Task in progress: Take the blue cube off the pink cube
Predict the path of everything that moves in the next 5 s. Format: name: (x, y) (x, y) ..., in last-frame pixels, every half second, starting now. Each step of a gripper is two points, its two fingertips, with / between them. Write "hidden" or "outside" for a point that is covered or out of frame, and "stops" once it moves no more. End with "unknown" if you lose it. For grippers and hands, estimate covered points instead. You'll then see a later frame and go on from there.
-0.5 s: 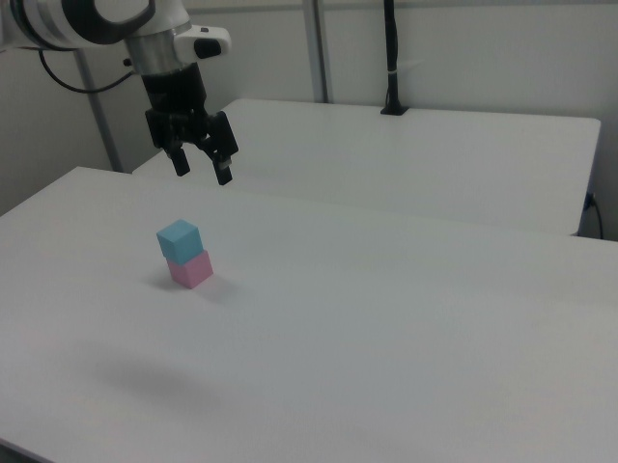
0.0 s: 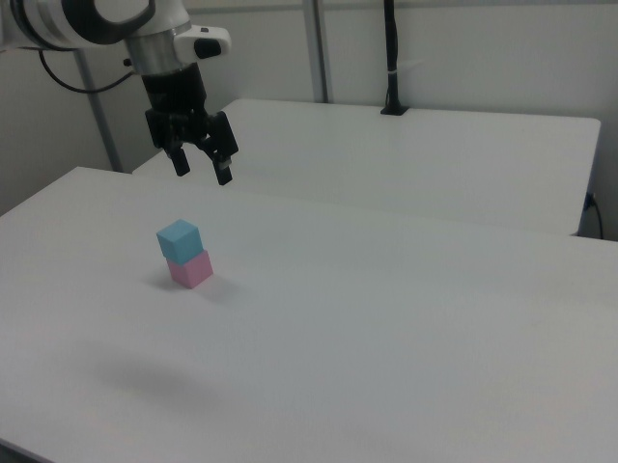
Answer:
blue cube: (180, 242) (180, 242) (180, 242) (180, 242) (180, 242) (180, 242) (180, 242) (187, 239) (201, 234) (215, 229) (248, 244)
black robot gripper: (183, 174)/(225, 182) (178, 181)/(218, 190) (172, 189)/(211, 198) (166, 196)/(204, 207) (166, 208)/(196, 224) (163, 213)/(193, 228) (161, 218)/(189, 232) (168, 219)/(195, 233) (183, 217)/(210, 231) (199, 215)/(225, 230) (232, 231)/(260, 245)

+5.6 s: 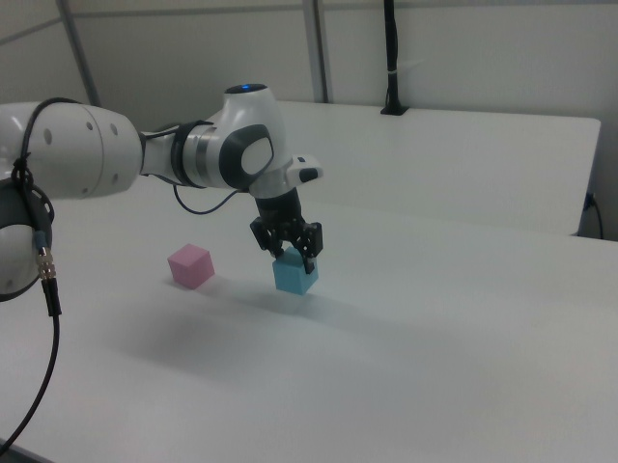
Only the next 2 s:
blue cube: (295, 270) (313, 274) (326, 278) stops
black robot gripper: (279, 258)/(309, 271) (295, 261)/(328, 273) (308, 261)/(344, 270) (307, 243)/(346, 251) (253, 199)/(293, 207)

